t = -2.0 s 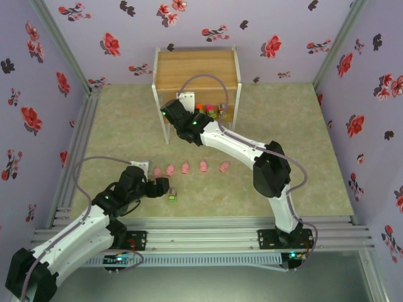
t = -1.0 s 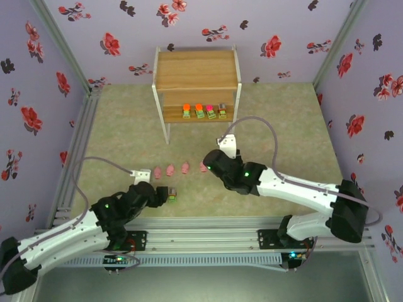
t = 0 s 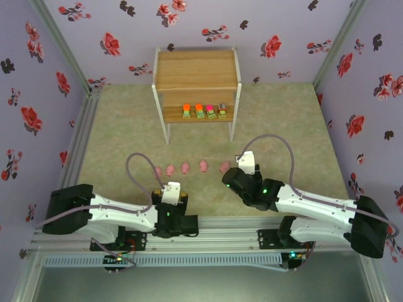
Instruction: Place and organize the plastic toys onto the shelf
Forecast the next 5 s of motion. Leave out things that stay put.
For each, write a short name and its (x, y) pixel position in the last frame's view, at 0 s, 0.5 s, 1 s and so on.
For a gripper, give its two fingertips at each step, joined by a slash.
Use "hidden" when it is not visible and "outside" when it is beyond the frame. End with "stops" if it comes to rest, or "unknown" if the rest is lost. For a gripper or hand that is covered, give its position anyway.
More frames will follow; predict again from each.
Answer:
robot's left gripper: (161, 191)/(180, 193) (161, 195)/(179, 195) (162, 195)/(178, 196) (166, 195)/(180, 196) (169, 193)/(178, 194) (172, 191)/(179, 191) (175, 174)/(182, 174) (175, 147)/(182, 147) (176, 128)/(183, 129) (175, 120)/(181, 120) (171, 117)/(178, 117)
robot's right gripper: (239, 167)/(248, 166) (240, 166)/(249, 165) (240, 166)/(248, 165) (240, 166)/(249, 165) (241, 165)/(250, 164) (243, 164)/(251, 164) (247, 161)/(256, 160) stops

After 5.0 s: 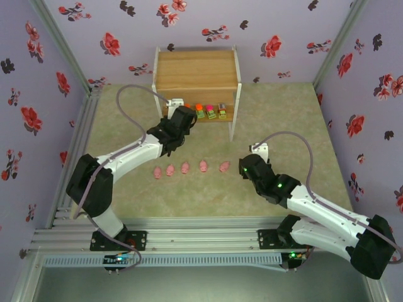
robot's left gripper: (171, 117)/(178, 117) (169, 116)/(176, 115) (170, 113)/(177, 112) (169, 113)/(179, 112) (169, 112)/(180, 111) (166, 121)/(179, 121) (157, 144)/(173, 146) (157, 149)/(173, 151) (152, 146)/(169, 147) stops
robot's right gripper: (247, 160)/(256, 160) (247, 160)/(255, 160) (247, 160)/(255, 160) (248, 160)/(256, 160) (247, 160)/(255, 160) (247, 161)/(256, 161) (233, 164)/(243, 164) (226, 160)/(236, 160) (222, 156)/(233, 157) (221, 158)/(232, 160) (221, 160)/(231, 162)

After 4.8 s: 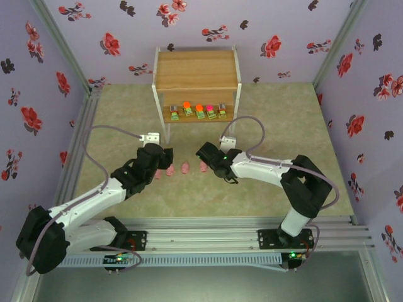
robot's right gripper: (221, 158)/(232, 159) (221, 163)/(230, 165) (222, 164)/(228, 165) (221, 164)/(224, 164) (221, 163)/(223, 164) (221, 164)/(222, 164) (224, 161)/(224, 161) (221, 136)/(221, 136) (225, 94)/(225, 94) (229, 71)/(229, 71) (228, 74)/(228, 74)

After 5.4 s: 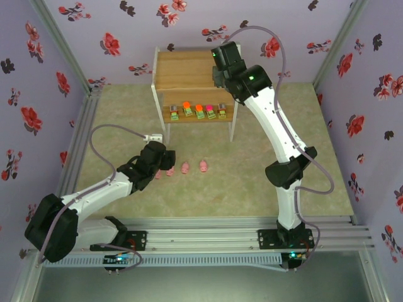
robot's left gripper: (154, 152)/(170, 152) (154, 152)/(170, 152) (153, 151)/(170, 151) (153, 151)/(170, 151) (153, 151)/(170, 151) (153, 151)/(170, 151) (153, 153)/(169, 154) (147, 160)/(163, 159) (143, 169)/(160, 168) (143, 176)/(159, 175) (137, 180)/(154, 178)
robot's right gripper: (226, 74)/(226, 74) (222, 75)/(222, 75) (220, 75)/(222, 75) (219, 73)/(224, 72) (216, 70)/(224, 69) (221, 97)/(232, 95) (231, 138)/(240, 136) (234, 155)/(244, 154) (234, 158)/(246, 156) (236, 156)/(249, 155) (237, 156)/(250, 155)

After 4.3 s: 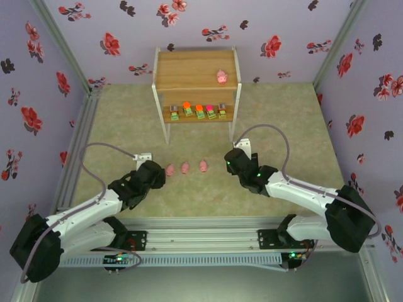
robot's left gripper: (143, 172)/(160, 171) (138, 178)/(155, 175) (137, 180)/(154, 178) (147, 175)/(163, 173) (148, 172)/(163, 170) (151, 171)/(163, 170) (150, 171)/(162, 170) (151, 173)/(161, 172) (153, 172)/(158, 171) (151, 169)/(156, 168) (152, 162)/(159, 161)

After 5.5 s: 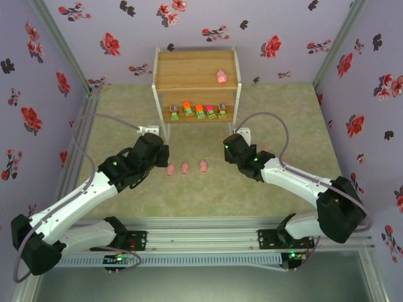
robot's left gripper: (158, 148)/(165, 148) (165, 130)/(173, 130) (184, 92)/(192, 93) (194, 76)/(201, 76) (176, 75)/(183, 74) (167, 76)/(175, 76) (161, 77)/(169, 77) (160, 77)/(171, 77) (161, 77)/(173, 77) (164, 75)/(178, 76) (164, 89)/(178, 91)
robot's right gripper: (233, 149)/(246, 148) (230, 145)/(243, 145) (231, 145)/(244, 145) (230, 146)/(242, 146) (228, 147)/(241, 147) (227, 148)/(240, 148) (227, 148)/(239, 148) (227, 148)/(239, 148) (227, 148)/(239, 148) (226, 148)/(238, 148) (220, 153)/(232, 152)

